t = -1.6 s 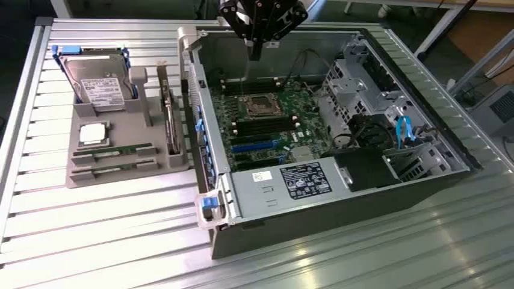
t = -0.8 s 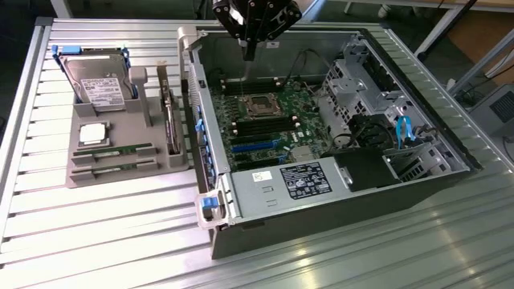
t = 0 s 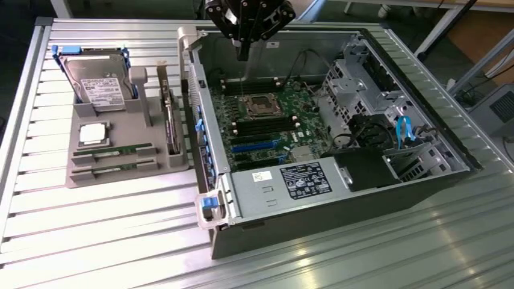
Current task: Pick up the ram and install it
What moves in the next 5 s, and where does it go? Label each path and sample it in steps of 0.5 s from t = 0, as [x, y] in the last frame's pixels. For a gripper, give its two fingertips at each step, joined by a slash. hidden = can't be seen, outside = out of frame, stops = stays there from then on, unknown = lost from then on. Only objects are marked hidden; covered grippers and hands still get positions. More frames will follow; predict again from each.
robot gripper: [240, 60]/[244, 60] [236, 60]/[240, 60] [232, 60]/[236, 60] [228, 60]/[232, 60] [226, 61]/[230, 61] [223, 61]/[227, 61] [221, 61]/[225, 61] [218, 61]/[222, 61] [215, 61]/[219, 61] [211, 61]/[215, 61] [207, 62]/[211, 62]

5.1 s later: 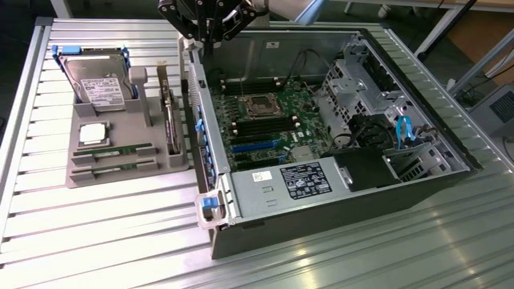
robot gripper: [206, 62]/[210, 62] [202, 62]/[206, 62] [198, 62]/[202, 62] [194, 62]/[198, 62] [190, 62]/[194, 62] [186, 62]/[190, 62] [182, 63]/[186, 63] [177, 63]/[181, 63] [171, 63]/[175, 63] [164, 63]/[168, 63] [160, 63]/[164, 63]

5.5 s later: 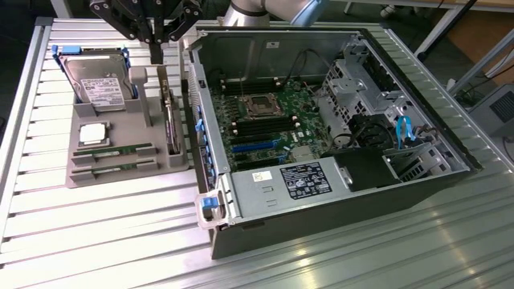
robot gripper: [155, 63]/[159, 63] [151, 63]/[155, 63] [147, 64]/[151, 64] [142, 64]/[146, 64] [137, 64]/[141, 64] [131, 64]/[135, 64] [126, 64]/[130, 64] [123, 64]/[127, 64] [119, 64]/[123, 64] [115, 65]/[119, 65] [114, 67]/[118, 67]

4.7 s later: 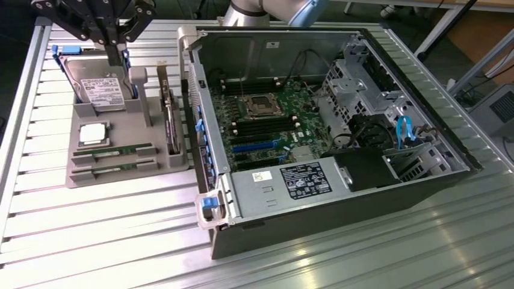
robot gripper: [114, 65]/[118, 65] [114, 69]/[118, 69] [114, 72]/[118, 72] [113, 76]/[117, 76] stops

